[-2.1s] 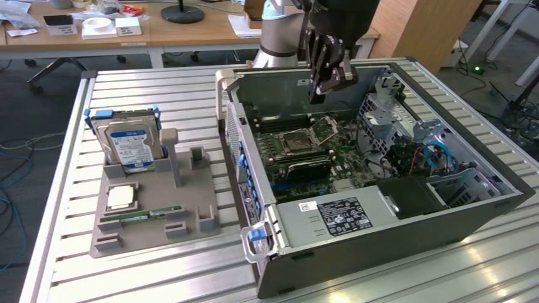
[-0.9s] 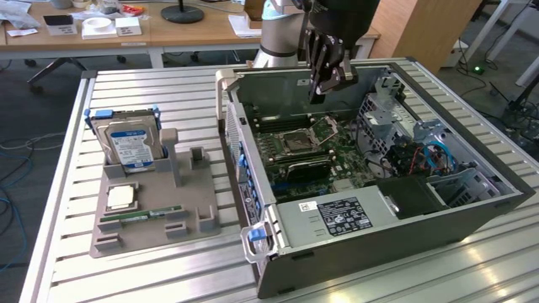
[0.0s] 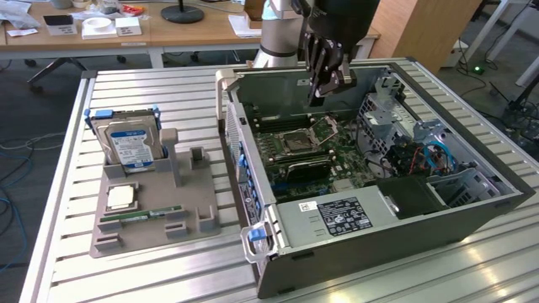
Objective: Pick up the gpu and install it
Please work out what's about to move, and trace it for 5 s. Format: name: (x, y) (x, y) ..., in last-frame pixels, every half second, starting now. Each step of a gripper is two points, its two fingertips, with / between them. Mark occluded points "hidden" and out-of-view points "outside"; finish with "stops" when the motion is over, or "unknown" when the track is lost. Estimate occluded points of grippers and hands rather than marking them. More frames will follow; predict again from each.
gripper: (314, 105)/(314, 105) (313, 107)/(313, 108) (312, 112)/(312, 112) (311, 116)/(311, 116) (310, 117)/(311, 117) (310, 118)/(310, 118) (309, 121)/(309, 122) (308, 125)/(308, 126) (307, 128)/(308, 129) stops

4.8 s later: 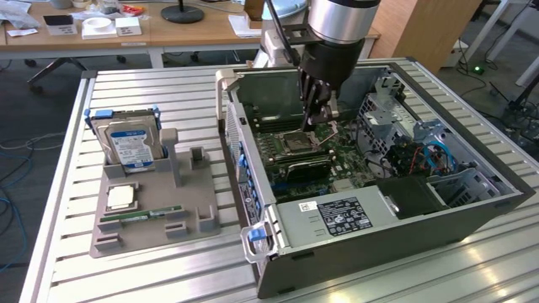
gripper: (307, 130)/(307, 130) (307, 130)/(307, 130) (307, 131)/(307, 131) (306, 134)/(306, 135) (305, 138)/(305, 138) (304, 141)/(304, 142) (303, 145)/(303, 145) (302, 147)/(303, 147) (302, 148)/(302, 148) stops

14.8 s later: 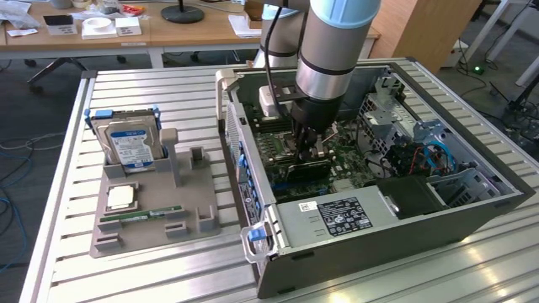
gripper: (299, 163)/(299, 163) (299, 163)/(299, 163) (299, 163)/(299, 163) (299, 163)/(299, 163) (299, 162)/(299, 163) (300, 160)/(300, 160) (301, 157)/(301, 157) (302, 152)/(302, 152) (303, 147)/(303, 148) stops

